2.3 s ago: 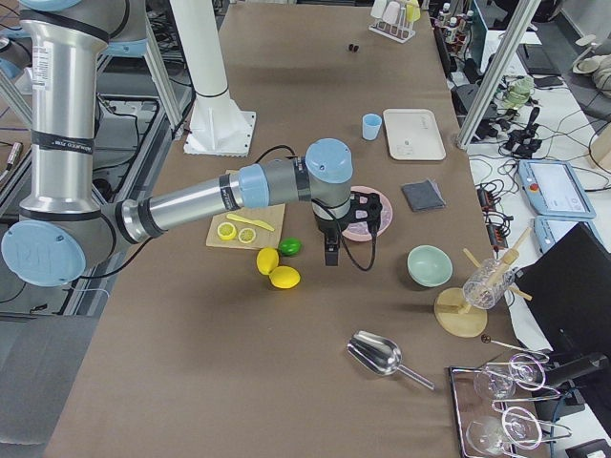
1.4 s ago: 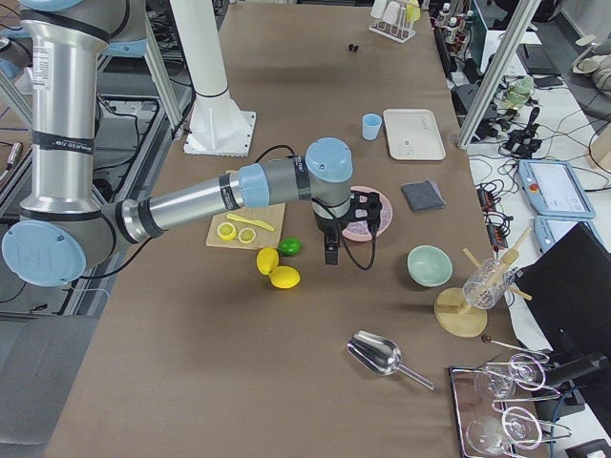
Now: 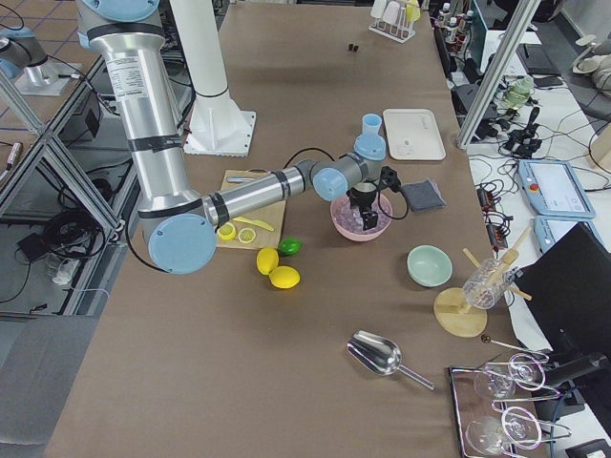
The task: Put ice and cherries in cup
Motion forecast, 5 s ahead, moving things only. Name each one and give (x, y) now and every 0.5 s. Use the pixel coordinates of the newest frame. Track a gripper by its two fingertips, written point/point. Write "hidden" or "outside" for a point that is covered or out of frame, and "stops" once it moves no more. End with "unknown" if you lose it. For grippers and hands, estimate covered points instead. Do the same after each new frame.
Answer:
robot's right gripper: (353, 208)/(365, 227) (356, 210)/(368, 227) (357, 212)/(365, 222) (361, 213)/(364, 216) (362, 210)/(364, 214) (356, 208)/(365, 221) (354, 206)/(361, 218) (354, 211)/(362, 223) (355, 211)/(361, 221) (357, 207)/(362, 216) (359, 205)/(362, 210)

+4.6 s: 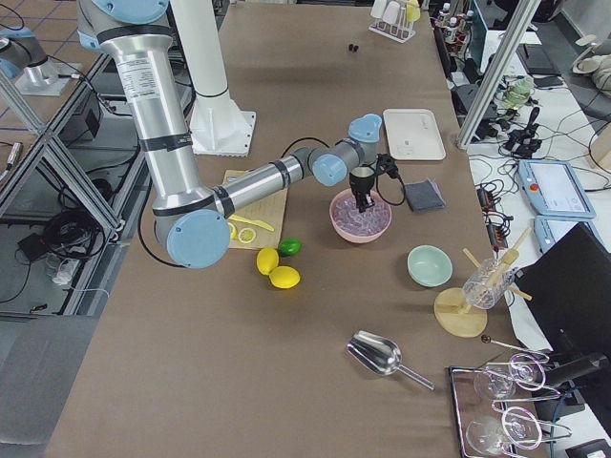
clear ice cube: (358, 220) (358, 220) (358, 220) (358, 220) (358, 220) (357, 218) (361, 187) (366, 151) (369, 127) (369, 122) (369, 119)
robot's right gripper: (359, 208)/(362, 212) (358, 207)/(361, 212) (353, 207)/(361, 220) (351, 210)/(359, 223) (351, 210)/(358, 222) (354, 213)/(356, 218) (359, 204)/(361, 209) (367, 157)/(368, 162) (369, 113)/(370, 117) (372, 108)/(372, 112) (367, 111)/(368, 118)

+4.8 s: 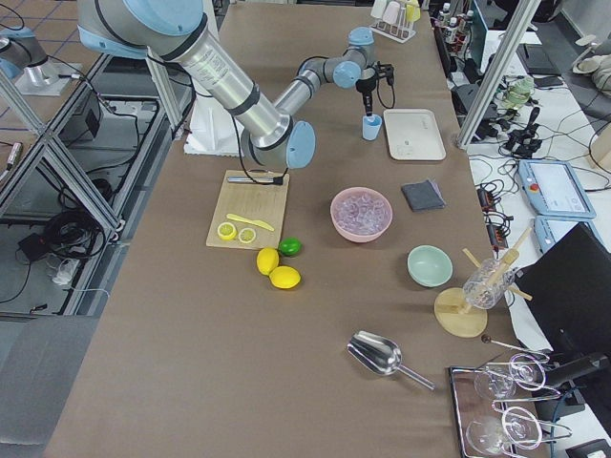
clear ice cube: (368, 222) (368, 222) (368, 222) (368, 222) (368, 222) (369, 223) (370, 223) (370, 222) (371, 209) (372, 190) (371, 149)
robot's right gripper: (369, 111)/(370, 116) (368, 109)/(370, 120) (375, 141)/(378, 154) (372, 185)/(377, 200) (366, 197)/(371, 212) (362, 202)/(369, 219) (362, 205)/(369, 223) (364, 207)/(371, 223) (368, 205)/(372, 215) (368, 181)/(372, 192) (366, 132)/(368, 141)

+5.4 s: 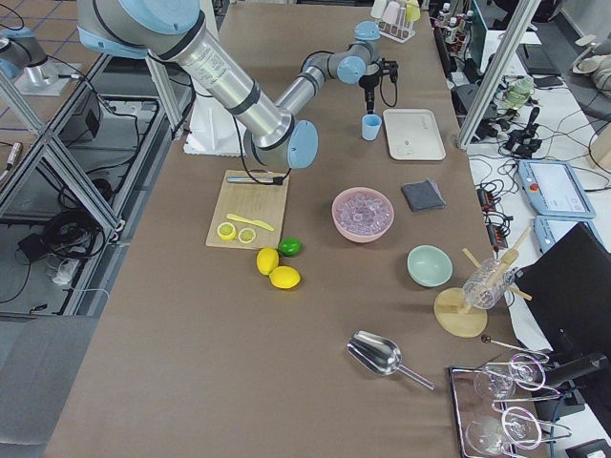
robot's left gripper: outside outside outside outside outside outside outside (349, 9)/(344, 15) (359, 27)/(351, 33) (361, 37)/(354, 44) (359, 41)/(352, 47)
robot's right gripper: (369, 105)/(370, 114) (370, 105)/(370, 114) (371, 108)/(371, 116) (371, 111)/(372, 120) (371, 109)/(372, 120) (371, 105)/(373, 121) (371, 127)/(376, 148) (368, 179)/(379, 204) (352, 226)/(366, 255) (330, 257)/(343, 288) (328, 262)/(340, 293)

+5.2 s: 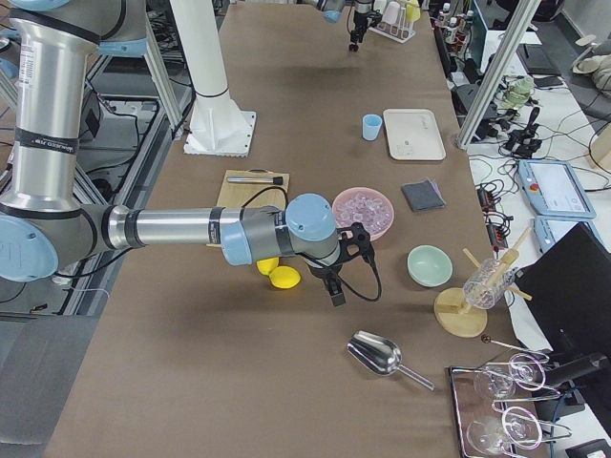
pair of dark cherries: (353, 48) (355, 49) (356, 51) (359, 53) (365, 58) (371, 64) (374, 82) (376, 106) (374, 113) (372, 120) hidden
robot's left gripper: (358, 42)/(352, 48) (356, 45)/(353, 48) (357, 46)/(355, 48) (364, 45)/(362, 47) (373, 38)/(372, 40) (377, 47)/(377, 50) (377, 74)/(378, 77) (378, 97)/(380, 99) (376, 100)/(379, 103) (374, 100)/(379, 107) (372, 86)/(380, 97)
robot's right gripper: (327, 265)/(339, 297) (328, 274)/(338, 306) stops

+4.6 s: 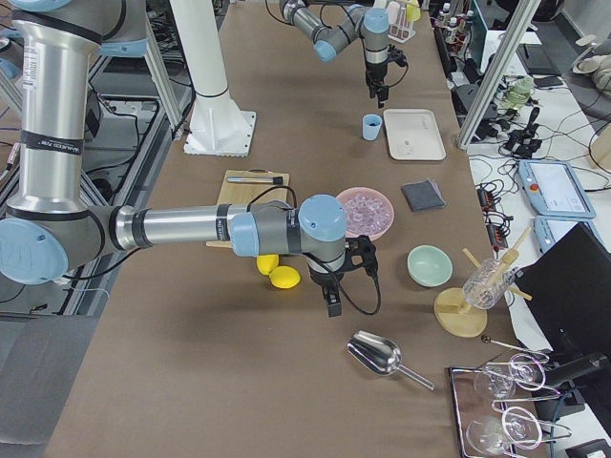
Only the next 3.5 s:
robot's left gripper: (373, 98)/(381, 107) (371, 78)/(378, 88) (362, 31)/(365, 40) outside/(354, 3) outside outside stops

